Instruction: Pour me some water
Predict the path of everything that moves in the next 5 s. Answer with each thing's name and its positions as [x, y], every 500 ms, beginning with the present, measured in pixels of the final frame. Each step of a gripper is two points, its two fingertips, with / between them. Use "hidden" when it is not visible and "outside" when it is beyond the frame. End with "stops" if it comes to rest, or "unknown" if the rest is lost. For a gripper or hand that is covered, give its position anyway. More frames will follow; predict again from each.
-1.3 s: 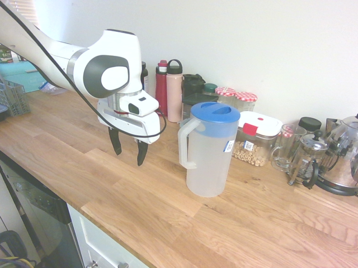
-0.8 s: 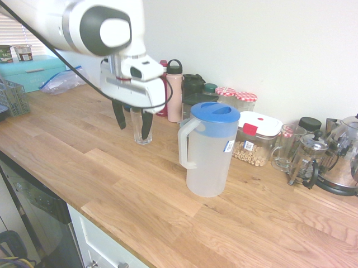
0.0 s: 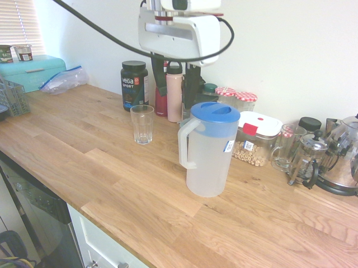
translucent pitcher with blue lid: [210, 149] [210, 149] [210, 149] [209, 148] [206, 144] [208, 134] [186, 110] [162, 99] [147, 109] [148, 115] [158, 122]
gripper: [189, 105]/[166, 94] [195, 146]/[172, 131] [203, 145]/[180, 133] [197, 141]/[186, 135] [191, 138]/[189, 137] [194, 131]/[192, 130] [186, 95]/[183, 94] [159, 85]/[156, 85] [150, 93]/[148, 94] [151, 88]/[148, 89] [159, 96]/[157, 97]

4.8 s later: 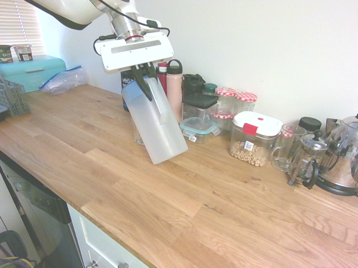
translucent pitcher with blue lid: [154, 120] [162, 123] [167, 123] [163, 114] [158, 106] [162, 104] [182, 117] [202, 131] [210, 140] [206, 145] [203, 150]
gripper: [155, 93]/[153, 94] [163, 96]/[161, 97] [167, 96]/[165, 97] [164, 97]/[162, 98] [163, 92]/[161, 93] [161, 77]/[159, 77] [179, 106]/[177, 106] [187, 130]/[184, 129] [194, 144]/[192, 143] [188, 144]/[185, 143] [191, 148]/[188, 147]

